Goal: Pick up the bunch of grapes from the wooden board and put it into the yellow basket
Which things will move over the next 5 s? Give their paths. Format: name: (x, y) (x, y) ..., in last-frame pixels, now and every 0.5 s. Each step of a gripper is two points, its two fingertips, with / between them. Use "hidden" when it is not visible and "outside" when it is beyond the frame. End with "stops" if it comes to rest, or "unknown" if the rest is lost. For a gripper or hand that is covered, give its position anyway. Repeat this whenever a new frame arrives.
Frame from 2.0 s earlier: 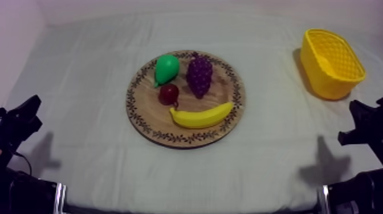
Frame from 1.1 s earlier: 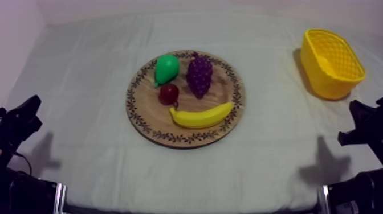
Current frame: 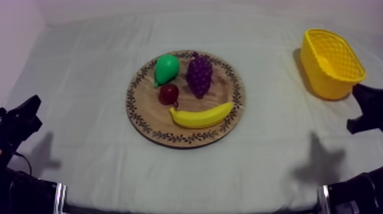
robot's right gripper: (352, 94)/(353, 94) (348, 56)/(349, 56) (319, 23)/(320, 23) (267, 26)/(267, 25) (233, 12)/(234, 11) (221, 20)/(221, 20) (214, 29)/(214, 29) (206, 34)/(224, 28) (197, 52)/(235, 37) (198, 75)/(233, 60) (193, 81)/(226, 67)

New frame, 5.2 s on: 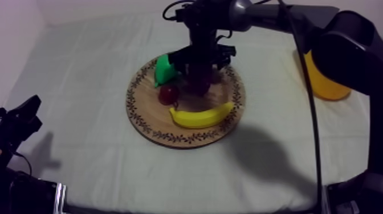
purple bunch of grapes: (199, 75) (201, 75) (237, 45) (274, 14) (311, 1) (340, 5) (344, 29) (339, 51) (331, 65) (330, 71) (334, 73)
robot's right gripper: (191, 84)/(223, 70) (197, 85)/(219, 75) (212, 64)/(236, 55) (251, 13)/(278, 7) outside (330, 1)/outside (339, 29)/(361, 27) (332, 55)/(353, 53) (326, 59)/(356, 57) (341, 49)/(370, 49) (354, 51)/outside

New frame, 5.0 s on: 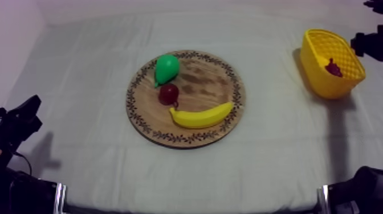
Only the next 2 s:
robot's right gripper: (354, 51)/outside (346, 77)/(375, 73) (342, 107)/(368, 100) (354, 109)/(356, 109) (354, 110)/(355, 110)

